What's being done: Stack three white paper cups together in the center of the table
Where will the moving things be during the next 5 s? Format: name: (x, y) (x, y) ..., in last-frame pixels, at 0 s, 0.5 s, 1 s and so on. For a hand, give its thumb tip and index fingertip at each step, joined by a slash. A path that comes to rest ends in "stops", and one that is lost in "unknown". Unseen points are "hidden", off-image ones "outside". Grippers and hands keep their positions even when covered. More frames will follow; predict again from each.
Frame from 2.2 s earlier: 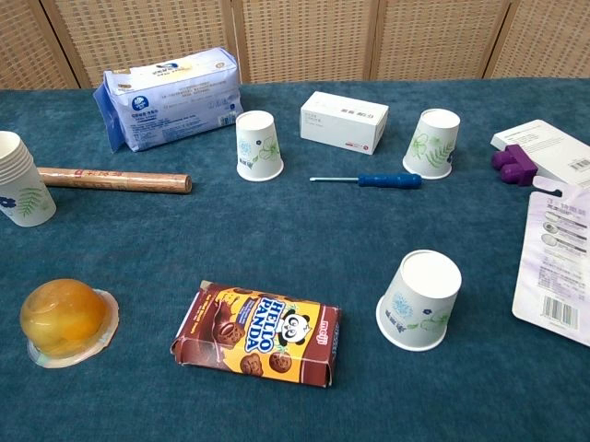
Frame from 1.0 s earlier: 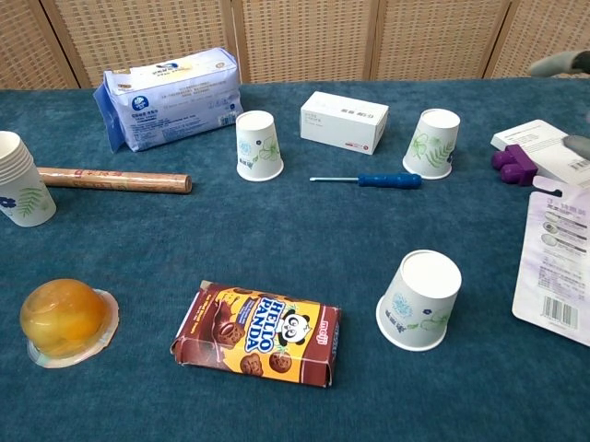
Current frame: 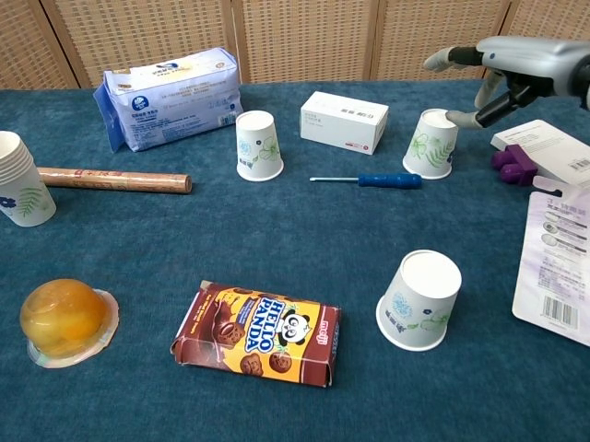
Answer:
white paper cup with green flower and fern: (431, 145) (431, 145) (431, 145) (433, 143) (434, 142) (436, 145) (439, 141) (448, 134) (465, 140) (482, 159) (484, 194)
right robot hand: (447, 115)/(426, 65) (430, 114)/(413, 71) (429, 133)/(411, 91) (430, 147)/(408, 101) (427, 153)/(403, 106) (424, 149)/(405, 115) (425, 141)/(408, 113) (436, 132)/(415, 103) (456, 139)/(426, 106) (475, 158)/(434, 121) (482, 196)/(428, 154)

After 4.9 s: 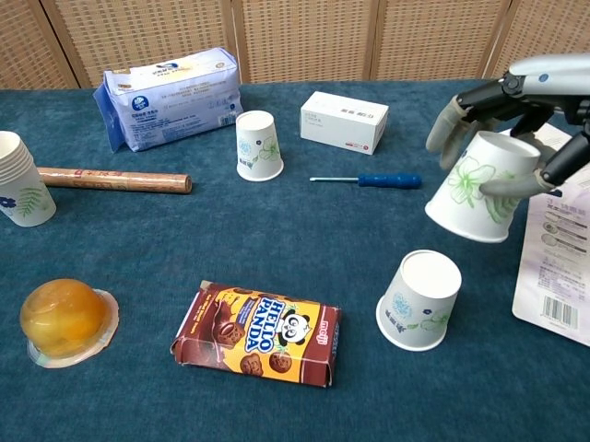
white paper cup with green flower and fern: (483, 187) (481, 217) (465, 234) (443, 245) (435, 250) (436, 263) (423, 288) (421, 297) (422, 298) (429, 309) (407, 290)
white paper cup with blue and green flowers: (419, 300) (419, 300) (419, 300) (418, 300) (417, 300) (419, 301) (419, 302) (419, 302) (419, 303) (427, 312) (405, 293)
right robot hand: (481, 188)/(430, 147) (481, 223)/(418, 176) (465, 243)/(399, 193) (443, 257)/(376, 204) (439, 265)/(366, 204) (452, 276)/(369, 199) (456, 283)/(375, 205) (465, 302)/(384, 225) (467, 328)/(385, 254) (454, 331)/(394, 288) (427, 310)/(374, 270)

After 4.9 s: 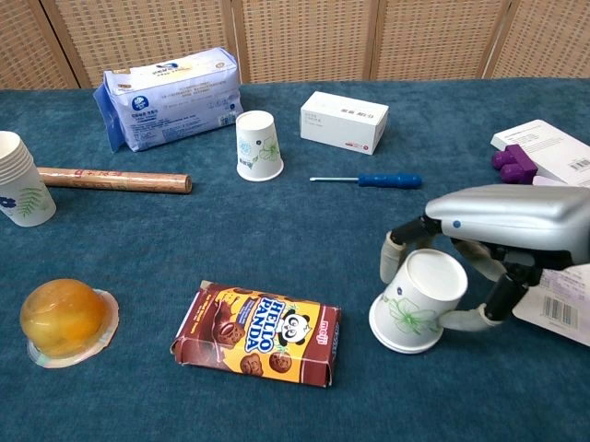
white paper cup with green flower and fern: (419, 299) (360, 255) (330, 224) (318, 219) (310, 219) stops
white paper cup with blue and green flowers: (417, 302) (358, 258) (329, 227) (317, 223) (310, 223) stops
left robot hand: outside outside outside outside outside outside outside outside outside (29, 164)/(77, 88) (115, 157)/(162, 88)
right robot hand: (440, 320)/(385, 279) (377, 272)/(330, 236) (343, 237)/(305, 206) (329, 232)/(289, 195) (325, 233)/(274, 177) (343, 208)/(290, 150) (392, 124)/(348, 59) (486, 96)/(449, 18) (543, 93)/(512, 16) (578, 81)/(551, 2) outside

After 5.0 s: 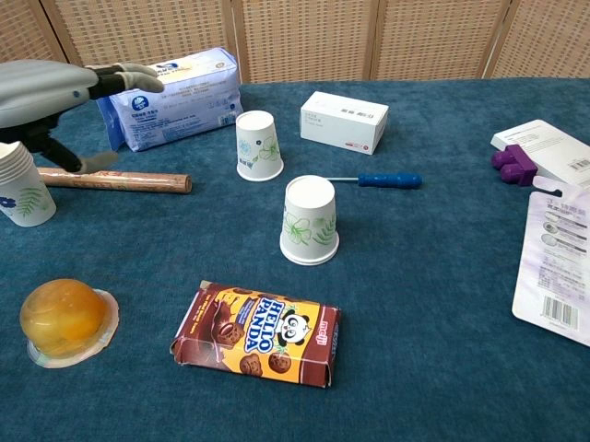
white paper cup with blue and green flowers: (259, 146) (259, 146) (259, 146) (259, 147) (257, 144) (254, 137) (251, 107) (272, 118) (304, 148) (310, 182) (308, 212)
left robot hand: (115, 157)/(162, 88) (168, 153)/(208, 94) (220, 157)/(255, 103) (249, 157)/(277, 114) (254, 151)/(277, 119) (251, 142)/(273, 112) (245, 108)/(270, 77) (260, 118)/(294, 85) (293, 148)/(331, 117) (296, 177)/(341, 136) (255, 182)/(307, 126)

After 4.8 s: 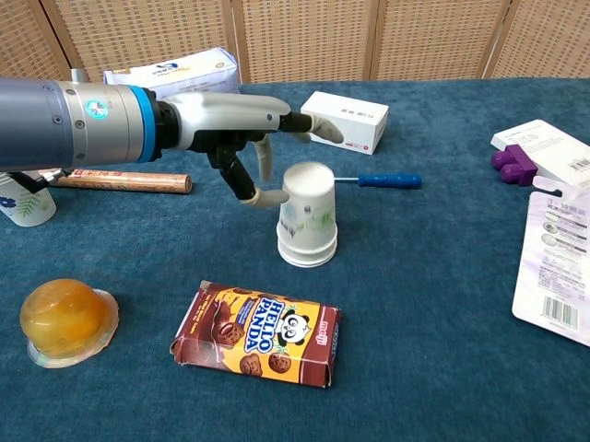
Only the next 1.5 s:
left robot hand: (288, 196)/(342, 141) (206, 161)/(255, 104) (40, 121)/(85, 39) outside

